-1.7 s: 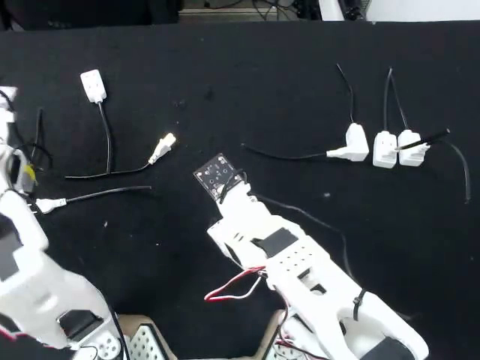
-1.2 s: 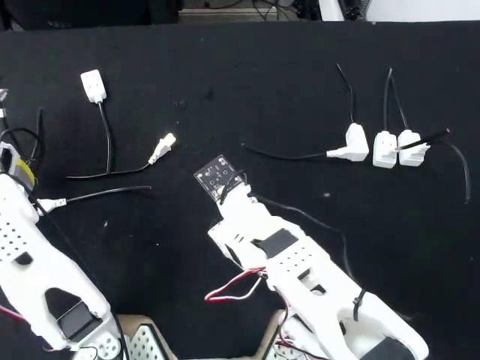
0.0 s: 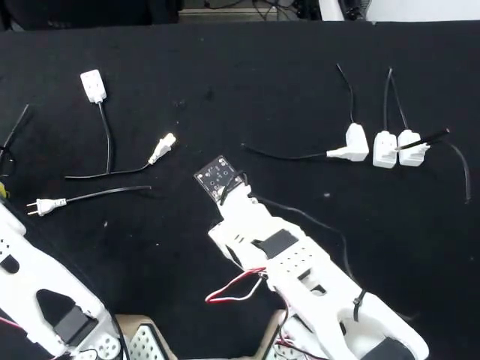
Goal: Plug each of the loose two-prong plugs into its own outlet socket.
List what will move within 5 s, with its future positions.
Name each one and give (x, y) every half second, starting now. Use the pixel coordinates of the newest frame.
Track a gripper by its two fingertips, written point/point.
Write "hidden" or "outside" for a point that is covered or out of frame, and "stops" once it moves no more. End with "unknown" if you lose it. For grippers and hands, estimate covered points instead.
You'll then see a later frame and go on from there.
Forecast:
white outlet socket with black cord: hidden hidden hidden hidden (90, 234) (160, 242) (159, 249) (159, 249) (178, 256) (204, 248) (204, 248)
left gripper: (6, 198)/(0, 192) outside outside outside (104, 228)/(81, 228) (174, 241)/(152, 233) (168, 243)/(147, 236) (140, 244)/(125, 238) (171, 259)/(156, 251) (197, 255)/(183, 245) (180, 210)/(164, 208)
right gripper: (223, 230)/(237, 220) (223, 230)/(237, 220) (223, 230)/(237, 220) (229, 227)/(243, 217) (253, 213)/(269, 207) (259, 211)/(275, 205) (259, 211)/(275, 205) (259, 211)/(275, 205) (276, 205)/(292, 202) (288, 203)/(304, 202) (288, 203)/(304, 202)

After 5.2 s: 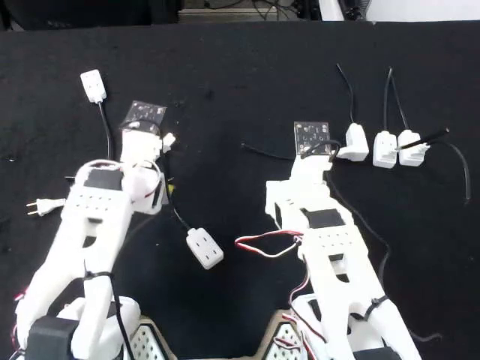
white outlet socket with black cord: (204, 248) (196, 255) (188, 262) (179, 268) (171, 273) (184, 266) (220, 230) (223, 217) (222, 223) stops
left gripper: (174, 192)/(156, 193) (172, 207)/(154, 208) (169, 221)/(151, 223) (163, 238)/(146, 238) (150, 256)/(136, 251) (173, 268)/(161, 258) (215, 245)/(207, 228) (212, 221)/(199, 211) (190, 191)/(173, 191) (191, 197)/(175, 198) (177, 210)/(162, 212)
right gripper: (288, 203)/(304, 202) (288, 203)/(304, 202) (288, 203)/(304, 202) (288, 203)/(304, 202) (288, 203)/(304, 202) (293, 203)/(309, 202) (309, 200)/(325, 202) stops

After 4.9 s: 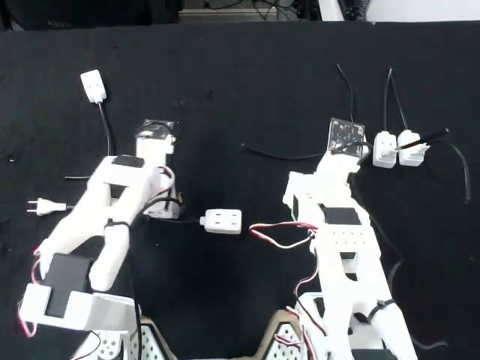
white two-prong plug with black cord: (49, 207) (48, 208) (48, 208) (47, 208) (43, 207) (38, 206) (37, 206) (44, 200) (103, 195) (193, 206) (217, 223)
left gripper: (182, 208)/(168, 209) (155, 220)/(140, 222) (108, 212)/(90, 216) (76, 203)/(56, 214) (64, 195)/(46, 213) (50, 192)/(36, 211) (42, 194)/(32, 210) (48, 189)/(37, 204) (111, 186)/(96, 193) (207, 205)/(186, 199) (232, 223)/(209, 213)

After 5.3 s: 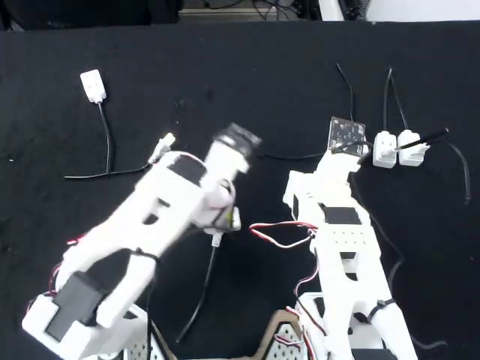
white outlet socket with black cord: (220, 220) (220, 220) (220, 220) (220, 220) (220, 220) (218, 219) (215, 219) (215, 219) (217, 218) (218, 215) (216, 205)
white two-prong plug with black cord: (219, 228) (219, 228) (218, 228) (215, 229) (214, 229) (209, 230) (199, 230) (195, 229) (195, 229) (194, 228) (190, 225)
left gripper: (232, 222)/(208, 213) (154, 192)/(134, 197) (130, 198)/(116, 209) (119, 197)/(107, 209) (120, 198)/(108, 209) (120, 199)/(108, 210) (120, 199)/(108, 210) (118, 199)/(106, 211) (113, 200)/(101, 212) (109, 201)/(97, 213) (109, 201)/(97, 213)
right gripper: (309, 200)/(325, 201) (291, 204)/(308, 203) (223, 226)/(243, 215) (208, 234)/(229, 222) (207, 233)/(227, 222) (206, 232)/(225, 221) (219, 233)/(237, 221) (231, 240)/(250, 227) (209, 253)/(228, 237) (191, 258)/(209, 241) (185, 236)/(203, 224)

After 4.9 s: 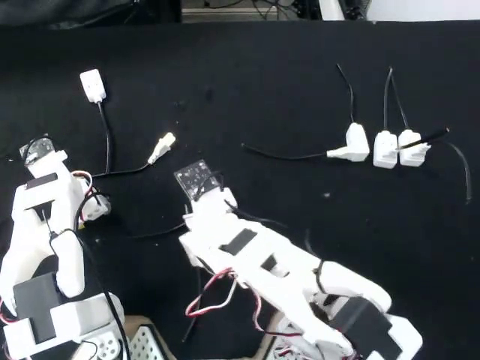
white two-prong plug with black cord: (192, 224) (182, 229) (220, 235) (258, 241) (287, 243) (282, 229) (281, 227) (276, 229) (269, 230) (258, 238) (248, 255)
right gripper: (186, 236)/(205, 223) (179, 238)/(193, 227) (216, 244)/(231, 233) (254, 250)/(268, 240) (282, 252)/(297, 242) (276, 238)/(291, 229) (275, 235)/(289, 226) (270, 237)/(285, 228) (264, 238)/(279, 228) (254, 247)/(268, 236) (244, 264)/(257, 252)

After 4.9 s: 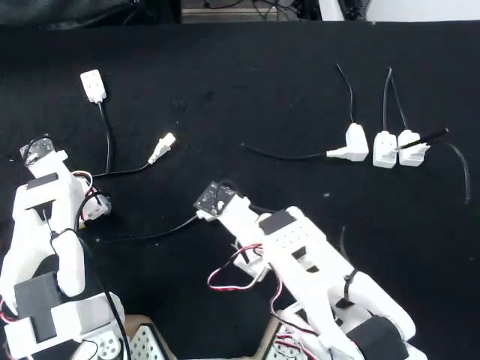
white two-prong plug with black cord: (248, 256) (248, 254) (247, 258) (239, 270) (232, 285) (246, 266) (264, 237) (262, 249) (262, 245) (260, 242) (256, 250)
right gripper: (244, 265)/(257, 253) (244, 263)/(257, 250) (242, 266)/(254, 253) (235, 278)/(246, 264) (228, 293)/(238, 278) (241, 274)/(252, 260) (259, 245)/(272, 233) (257, 257)/(271, 245) (257, 253)/(271, 241) (255, 250)/(269, 238) (251, 258)/(265, 246)

